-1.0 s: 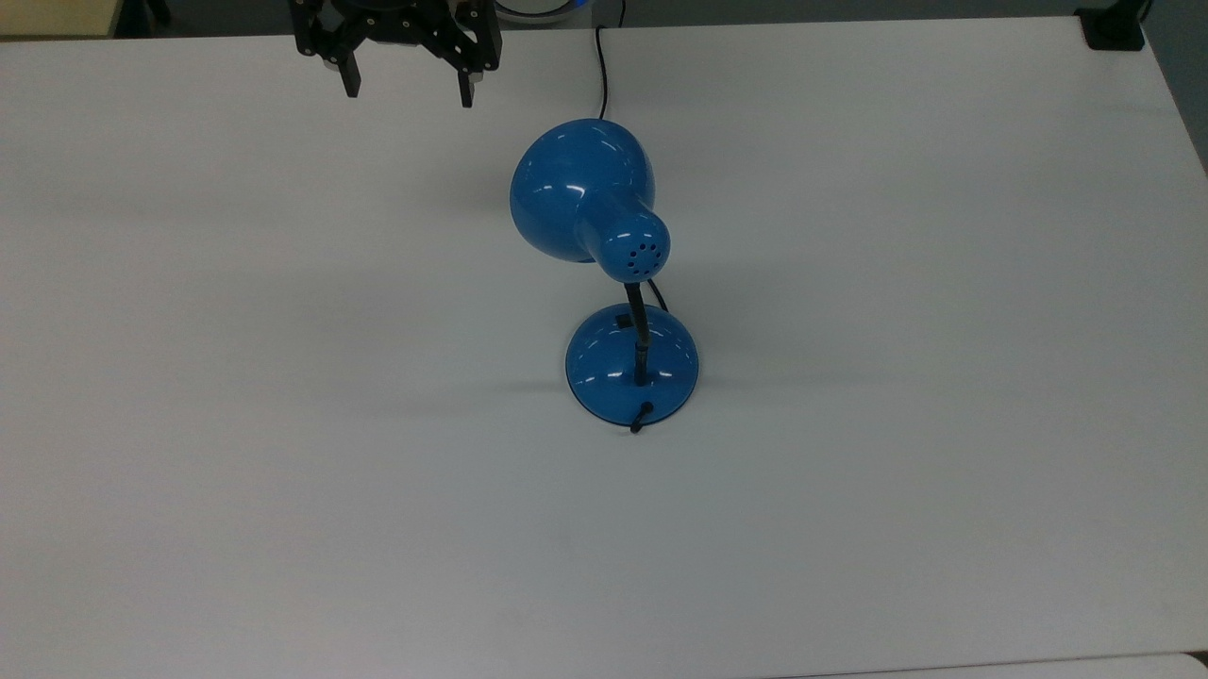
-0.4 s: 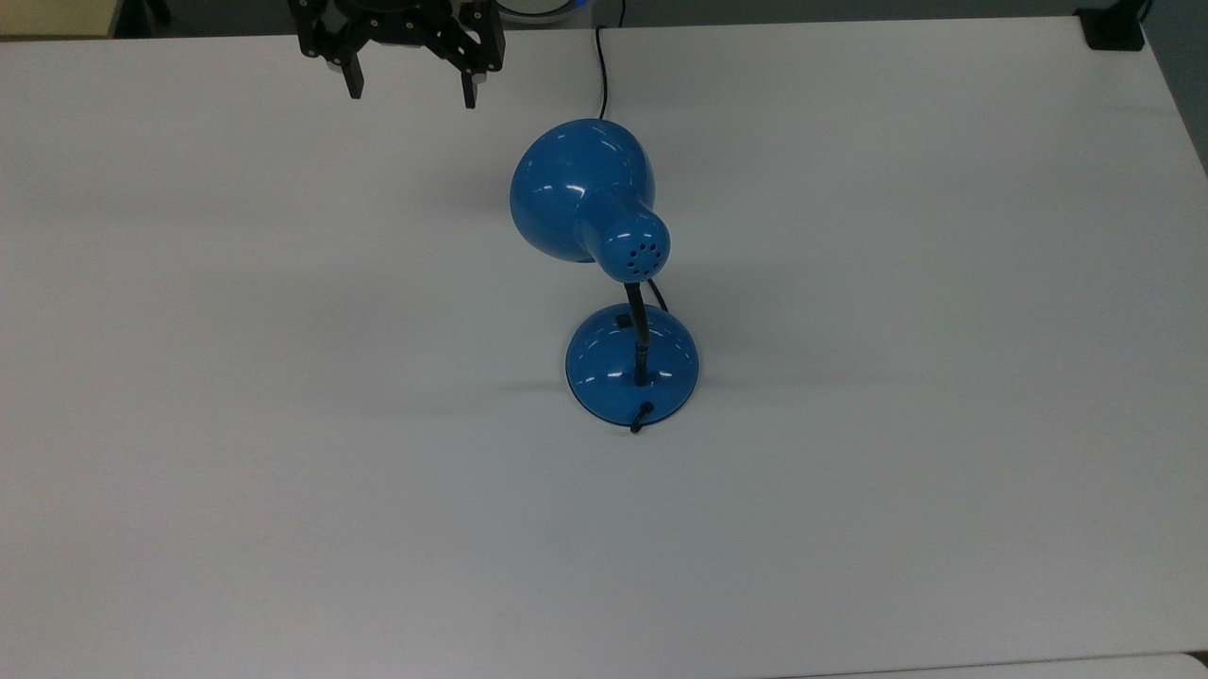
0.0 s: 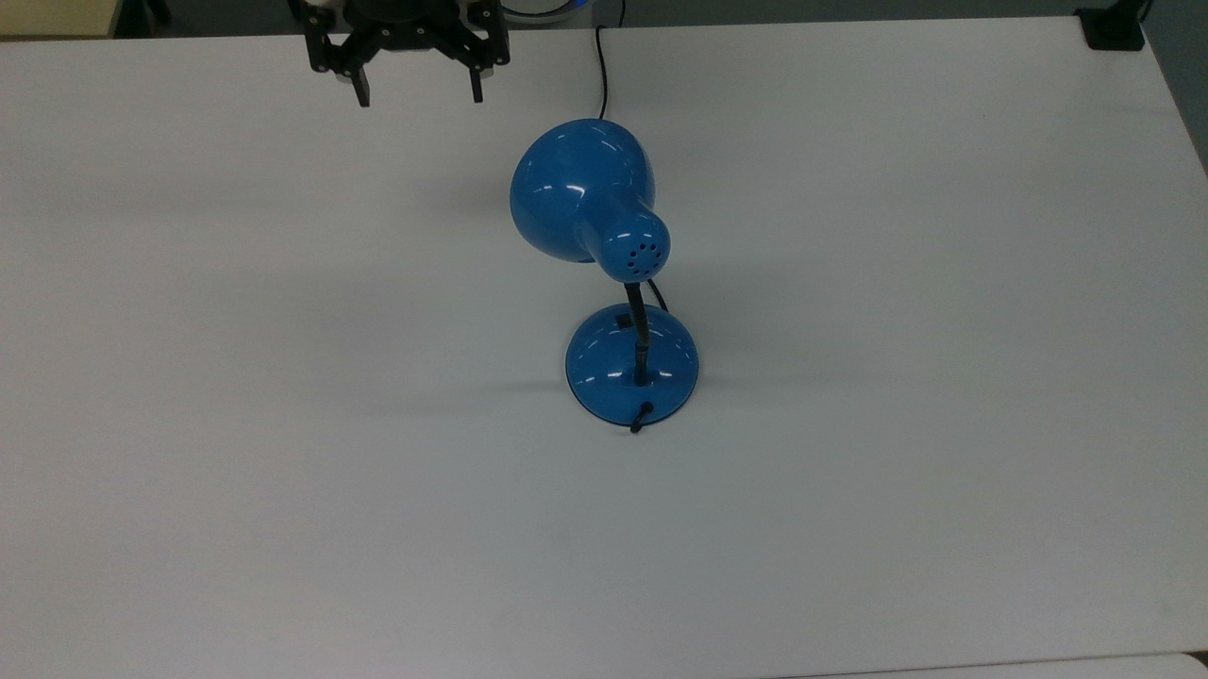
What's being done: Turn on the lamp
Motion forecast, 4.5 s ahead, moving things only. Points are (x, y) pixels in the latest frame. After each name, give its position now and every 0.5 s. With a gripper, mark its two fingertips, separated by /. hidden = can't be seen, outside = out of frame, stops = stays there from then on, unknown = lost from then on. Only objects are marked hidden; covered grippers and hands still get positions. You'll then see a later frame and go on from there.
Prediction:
gripper: (373, 99)/(474, 96) (459, 155)/(541, 136) (589, 253)/(594, 252) (621, 303)/(622, 303) (622, 316)/(623, 316) (625, 326)/(626, 326) (614, 284)/(614, 284) (521, 143)/(556, 140) (406, 100)/(504, 101) (347, 100)/(445, 108)

